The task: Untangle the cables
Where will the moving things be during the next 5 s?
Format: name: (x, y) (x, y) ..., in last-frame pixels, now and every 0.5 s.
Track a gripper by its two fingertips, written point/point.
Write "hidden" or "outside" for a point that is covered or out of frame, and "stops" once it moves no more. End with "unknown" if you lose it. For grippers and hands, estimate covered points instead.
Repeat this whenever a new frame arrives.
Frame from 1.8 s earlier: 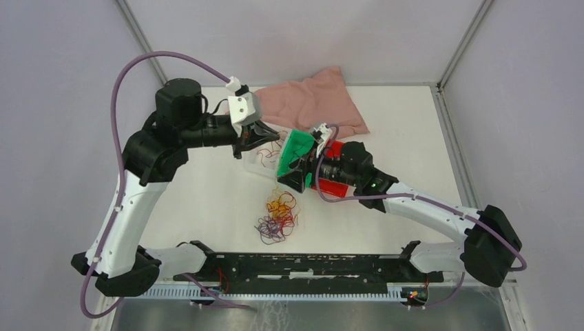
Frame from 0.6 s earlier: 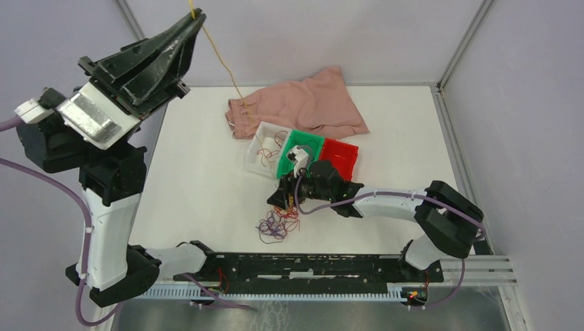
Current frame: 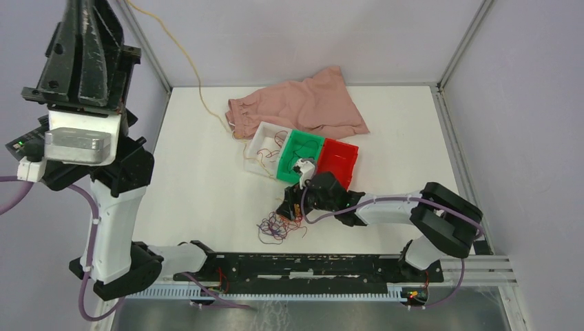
yellow cable: (214, 112) (246, 114) (251, 114) (253, 115) (254, 116) (255, 117) (255, 126) (265, 165) (282, 175) (279, 173) (276, 172)
robot's left gripper: outside (202, 20)/(202, 20) (211, 21)/(211, 21) (210, 24)/(210, 24) (211, 28)/(211, 28) (212, 27)/(212, 27) (214, 31)/(214, 31) (264, 121)/(266, 125) (280, 167)/(283, 182) (282, 172)/(285, 183) (286, 178)/(286, 178)
robot's right gripper: (277, 211)/(290, 201) (268, 188)/(280, 172) (269, 195)/(279, 182) (285, 186)/(300, 173) (300, 166)/(317, 158) (280, 199)/(288, 182) (278, 180)/(278, 180) (285, 167)/(285, 167) (285, 166)/(285, 166) (282, 165)/(282, 165) (277, 169)/(281, 163)

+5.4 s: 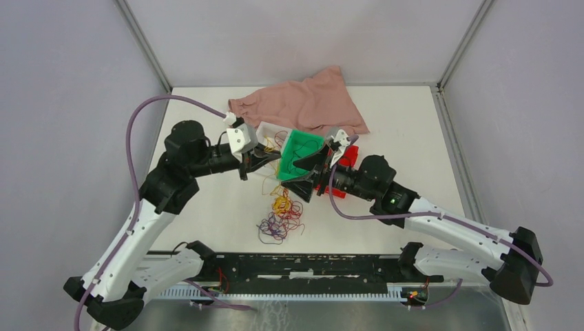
yellow cable: (274, 170) (274, 160) (260, 126) (247, 111) (296, 140) (325, 152) (337, 156) (338, 159) (333, 163) (334, 167) (333, 169)
robot's left gripper: (281, 155)/(281, 155) (279, 146)/(279, 146) (273, 101)/(273, 101) (262, 65)/(262, 65) (307, 116)/(307, 116) (338, 130)/(338, 130) (353, 126)/(353, 126) (350, 131)/(350, 131) (342, 137)/(342, 137) (339, 140)/(340, 143) (332, 147)/(333, 167)
robot's right gripper: (282, 182)/(292, 163) (265, 182)/(274, 169) (263, 193)/(271, 183) (271, 194)/(281, 184) (331, 141)/(351, 140) (366, 142)/(387, 146) (371, 142)/(391, 147) (380, 143)/(399, 149) (372, 144)/(388, 148) (352, 153)/(364, 156) (365, 148)/(376, 153)

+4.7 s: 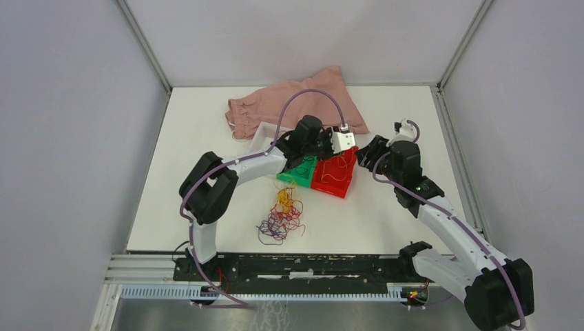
yellow cable: (286, 198) (286, 198) (286, 198) (286, 199) (286, 201) (288, 199) (293, 195) (293, 195) (288, 200) (291, 191) (282, 155)
robot's left gripper: (336, 140)/(339, 151) (330, 142)/(330, 165) (294, 140)/(297, 160) (290, 179)/(290, 196) (293, 177)/(285, 190) (296, 182)/(295, 183) (297, 175)/(297, 175) (285, 166)/(285, 166) (281, 167)/(281, 167) (278, 154)/(278, 154) (259, 113)/(259, 113)
robot's right gripper: (357, 152)/(369, 155) (362, 148)/(372, 152) (333, 155)/(341, 156) (330, 152)/(340, 153) (334, 152)/(344, 152) (335, 154)/(345, 155) (328, 153)/(342, 154) (303, 160)/(313, 155) (275, 186)/(283, 175) (269, 192)/(278, 184) (275, 202)/(284, 195)

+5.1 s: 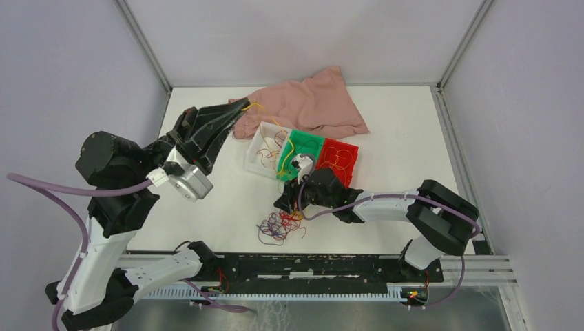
yellow cable: (279, 147) (260, 100) (241, 86) (221, 96) (209, 94) (221, 81) (260, 105) (254, 108) (253, 111) (256, 114) (288, 159)
robot's left gripper: (253, 100)/(253, 100) (222, 30)/(222, 30) outside outside outside (184, 17)/(184, 17) (238, 57)/(238, 57) (228, 66)/(228, 66) (230, 66)/(230, 66) (234, 71)/(234, 71) (277, 140)/(278, 141)
robot's right gripper: (274, 204)/(284, 197) (270, 212)/(282, 202) (274, 219)/(287, 204) (280, 213)/(286, 206) (294, 217)/(299, 213) (282, 201)/(297, 186) (271, 188)/(282, 173) (278, 184)/(291, 169) (280, 189)/(294, 171) (279, 184)/(279, 183) (282, 167)/(282, 167)

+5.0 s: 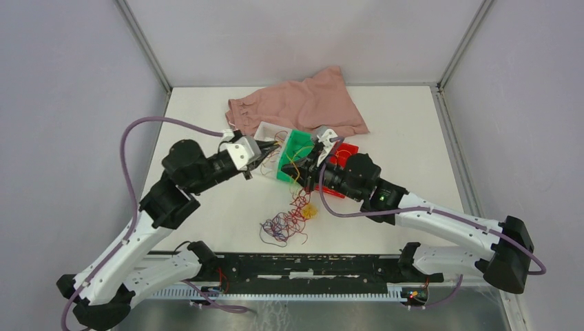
yellow cable: (290, 162) (291, 171) (292, 182) (294, 182) (296, 175) (287, 166) (282, 160) (281, 161) (278, 158) (277, 156) (263, 133)
robot's left gripper: (279, 143)/(279, 144) (284, 163)/(288, 176) (285, 174)/(287, 190) (281, 183)/(280, 205) (287, 178)/(290, 197) (290, 175)/(292, 184) (288, 172)/(288, 172) (287, 162)/(287, 162) (287, 160)/(287, 160) (287, 158)/(287, 158) (285, 141)/(285, 141)
robot's right gripper: (282, 167)/(282, 167) (281, 178)/(281, 178) (280, 192)/(280, 192) (288, 178)/(288, 178) (277, 172)/(277, 172) (264, 170)/(264, 170) (274, 185)/(280, 167) (296, 193)/(306, 173) (295, 184)/(308, 172) (282, 175)/(294, 167) (292, 178)/(294, 177)

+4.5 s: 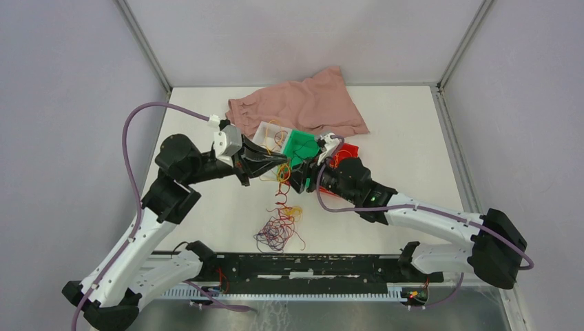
yellow cable: (276, 156) (262, 132) (248, 108) (270, 102) (308, 131) (328, 148) (326, 161) (338, 155) (339, 157) (328, 169) (328, 171)
robot's left gripper: (287, 158)/(287, 158) (284, 137)/(284, 137) (263, 82)/(263, 82) (285, 79)/(285, 79) (325, 103)/(325, 103) (348, 122)/(348, 122) (348, 140)/(348, 140) (363, 134)/(363, 134) (350, 153)/(350, 153) (332, 159)/(332, 159) (344, 150)/(349, 170)
robot's right gripper: (282, 175)/(292, 167) (294, 180)/(295, 179) (303, 190)/(304, 189) (295, 196)/(308, 187) (357, 164)/(375, 167) (375, 163)/(394, 170) (382, 160)/(401, 168) stops

